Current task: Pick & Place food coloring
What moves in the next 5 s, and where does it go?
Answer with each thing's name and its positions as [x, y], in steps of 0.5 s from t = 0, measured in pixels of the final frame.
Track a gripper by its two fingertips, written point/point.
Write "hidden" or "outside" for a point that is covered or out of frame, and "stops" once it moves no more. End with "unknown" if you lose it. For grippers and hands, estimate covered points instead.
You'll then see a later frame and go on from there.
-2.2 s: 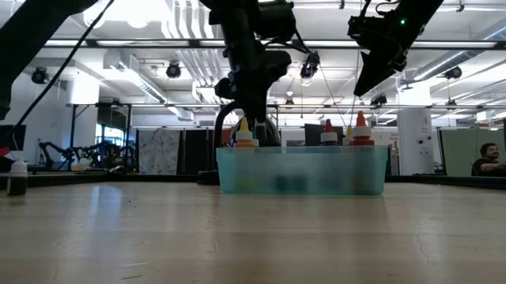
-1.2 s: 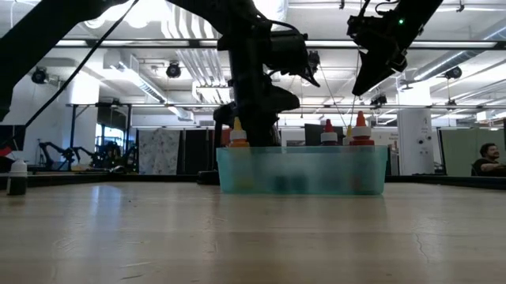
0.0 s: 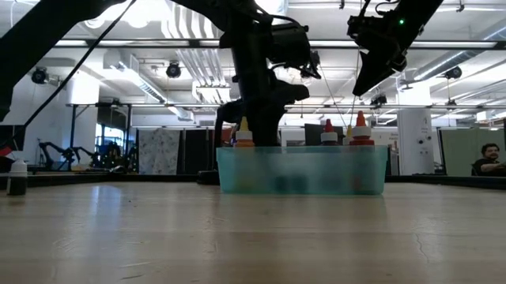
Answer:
small dark food coloring bottle: [266, 161] [266, 160] [266, 161] [266, 161] [264, 166] [262, 171] [261, 174] hidden hidden hidden hidden
robot's left gripper: [266, 154]/[268, 154] [268, 153]/[270, 152] [263, 155]/[265, 155] [271, 147]/[273, 146] [263, 158]/[266, 157] [249, 172]/[252, 172] [252, 173]/[256, 173] [250, 171]/[258, 170] [235, 135]/[242, 134] [158, 98]/[164, 98] [74, 121]/[78, 118]

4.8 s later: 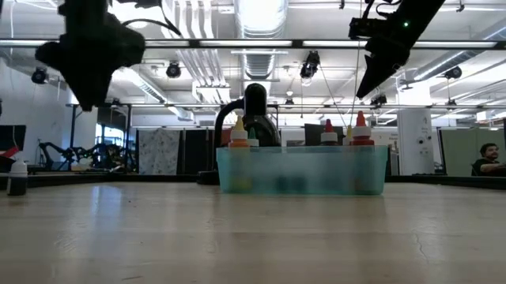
small dark bottle with white cap: [17, 177] [17, 177] [17, 177] [17, 177] [17, 177] [39, 169] [126, 133] [227, 108] [259, 129] [259, 144] [259, 160]
robot's left gripper: [92, 107]/[101, 106] [5, 144]/[13, 145] [12, 154]/[22, 156] [14, 169]/[25, 170] [16, 171]/[25, 173] [18, 178]/[23, 179] [121, 138]/[125, 138] [239, 90]/[242, 88] [261, 115]/[263, 115] [266, 149]/[267, 149] [263, 168]/[263, 169]
robot's right gripper: [358, 98]/[359, 97] [355, 96]/[357, 96] [354, 96]/[356, 96] [354, 95]/[356, 96] [354, 96]/[356, 96] [354, 96]/[356, 96] [354, 96]/[356, 96] [354, 96]/[357, 96] [355, 97]/[358, 98] [365, 113]/[367, 113] [364, 112]/[367, 113]

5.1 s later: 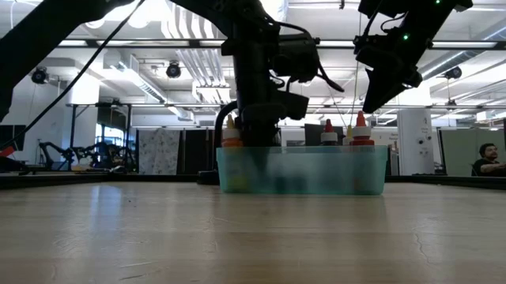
small dark bottle with white cap: [259, 164] [268, 165] [272, 168] [274, 171] stops
robot's left gripper: [261, 171]/[262, 172] [268, 170]/[269, 171] [270, 170]/[273, 171] [271, 153]/[275, 154] [268, 92]/[273, 93] [213, 70]/[218, 69] [130, 79]/[127, 76] outside outside outside outside

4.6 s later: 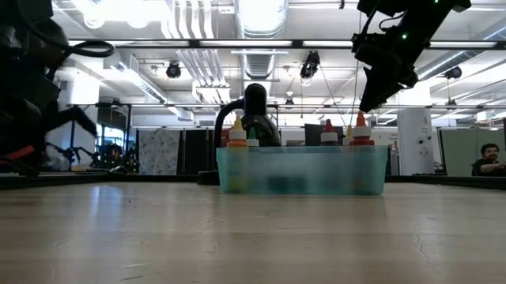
small dark blue bottle with white cap: hidden hidden hidden hidden [104, 117] [210, 78] [244, 101] [245, 127] [246, 148] [249, 162] [251, 170]
robot's left gripper: outside outside outside outside [100, 114]/[99, 113] [209, 69]/[210, 68] [242, 96]/[242, 95] [241, 123]/[241, 123] [242, 142]/[242, 142] [247, 159]/[247, 159] [245, 166]/[246, 167]
robot's right gripper: [361, 111]/[363, 111] [361, 111]/[363, 111] [361, 111]/[363, 111] [361, 111]/[363, 111] [361, 111]/[363, 111] [361, 111]/[364, 112] [362, 111]/[365, 112] [363, 112]/[365, 113] [368, 120]/[370, 121] stops

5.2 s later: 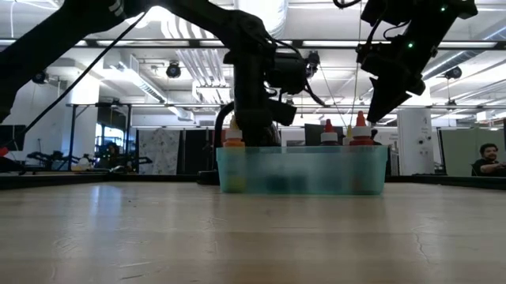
robot's left gripper: [250, 168]/[250, 168] [251, 168]/[251, 168] [251, 168]/[252, 168] [251, 162]/[252, 164] [257, 118]/[260, 118] [259, 68]/[266, 65] [244, 32]/[251, 23] [192, 25]/[195, 11] [163, 32]/[159, 16] [146, 43]/[140, 28] [136, 105]/[131, 94]
robot's right gripper: [369, 122]/[371, 122] [370, 122]/[372, 122] [370, 123]/[372, 123] [370, 123]/[372, 123] [371, 123]/[373, 123] [360, 107]/[362, 109] [374, 64]/[374, 68] [406, 11]/[402, 19] [424, 9]/[418, 17] [407, 47]/[403, 54] [409, 61]/[405, 68]

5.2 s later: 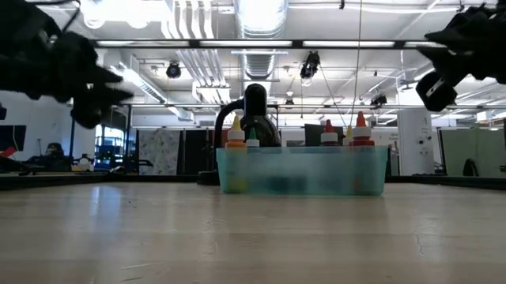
robot's left gripper: [129, 102]/[123, 90] [132, 73]/[126, 60] [132, 78]/[127, 65] [136, 90]/[133, 79] stops
robot's right gripper: [421, 43]/[415, 51] [454, 24]/[445, 33] [454, 23]/[445, 33] [455, 23]/[446, 32] [465, 18]/[455, 28] [469, 16]/[459, 26] [479, 11]/[468, 21] [482, 9]/[471, 20] [497, 2]/[484, 14] outside/[498, 9] outside/[498, 10]

